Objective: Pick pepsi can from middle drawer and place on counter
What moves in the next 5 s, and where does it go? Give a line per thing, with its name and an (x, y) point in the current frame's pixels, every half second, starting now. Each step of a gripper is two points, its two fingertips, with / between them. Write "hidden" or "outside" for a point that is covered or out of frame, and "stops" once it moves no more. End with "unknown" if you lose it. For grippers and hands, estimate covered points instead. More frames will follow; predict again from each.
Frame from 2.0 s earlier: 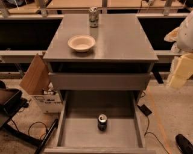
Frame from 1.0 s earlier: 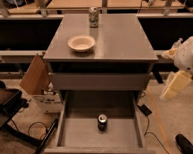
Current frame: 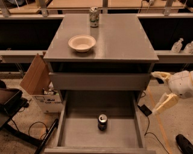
blue pepsi can: (102, 122) (102, 122) (102, 122) (102, 122) (102, 122) (102, 122) (102, 122) (102, 122) (102, 123) (103, 115) (106, 94)
robot gripper: (152, 74)/(153, 113) (148, 78)/(146, 115) (137, 90)/(132, 124) (131, 96)/(125, 126) (125, 101)/(117, 129) (119, 105)/(110, 131) (111, 107)/(103, 131) (105, 112)/(100, 129) (103, 113)/(99, 128) (103, 106)/(99, 120) (108, 84)/(101, 97)

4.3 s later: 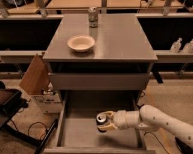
blue pepsi can: (102, 123) (105, 101) (109, 79) (111, 60) (111, 47) (112, 43) (114, 33) (119, 20) (122, 15) (124, 21) (127, 27)
robot gripper: (102, 113)/(98, 127) (106, 91)/(101, 104) (110, 69)/(103, 81) (113, 50)/(104, 61) (112, 37)/(103, 47) (113, 34)/(105, 43) (116, 24)/(106, 32) (120, 13)/(111, 18) (124, 9)/(114, 13) (128, 15)/(117, 19) (131, 22)/(121, 25)

